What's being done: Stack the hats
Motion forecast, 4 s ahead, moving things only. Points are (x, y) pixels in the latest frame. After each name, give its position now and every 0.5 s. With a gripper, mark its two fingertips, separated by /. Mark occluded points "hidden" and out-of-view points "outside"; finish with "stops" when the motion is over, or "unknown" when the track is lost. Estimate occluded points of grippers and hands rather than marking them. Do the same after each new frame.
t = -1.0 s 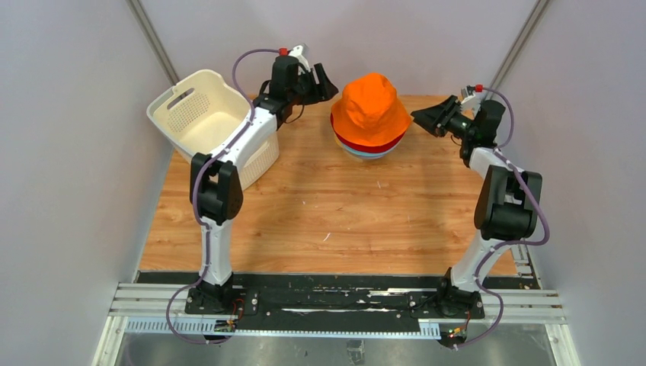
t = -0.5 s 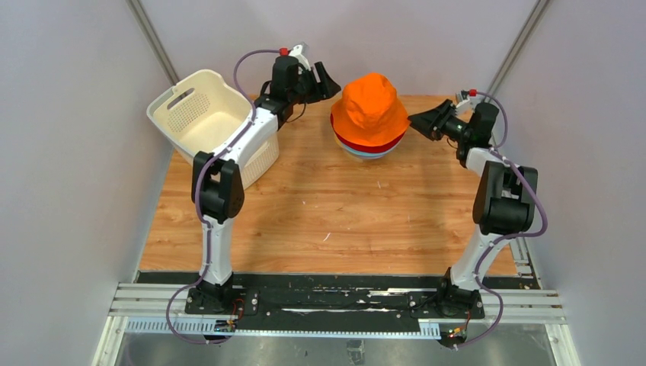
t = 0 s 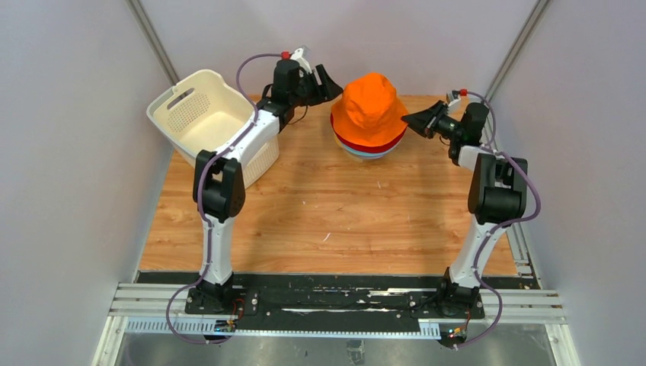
robot's left gripper: (328, 94)/(342, 90) (328, 105)/(341, 101) (328, 106)/(341, 101) (327, 110)/(340, 106) (324, 117)/(338, 113) (325, 123)/(338, 118) (309, 124)/(325, 120) (278, 102)/(305, 97) (254, 85)/(286, 79)
robot's right gripper: (402, 118)/(402, 120) (401, 117)/(401, 117) (401, 119)/(401, 120) (400, 120)/(400, 120) (401, 119)/(401, 120) (401, 119)/(401, 120) (401, 119)/(402, 124) (434, 111)/(444, 121) (456, 112)/(472, 124)

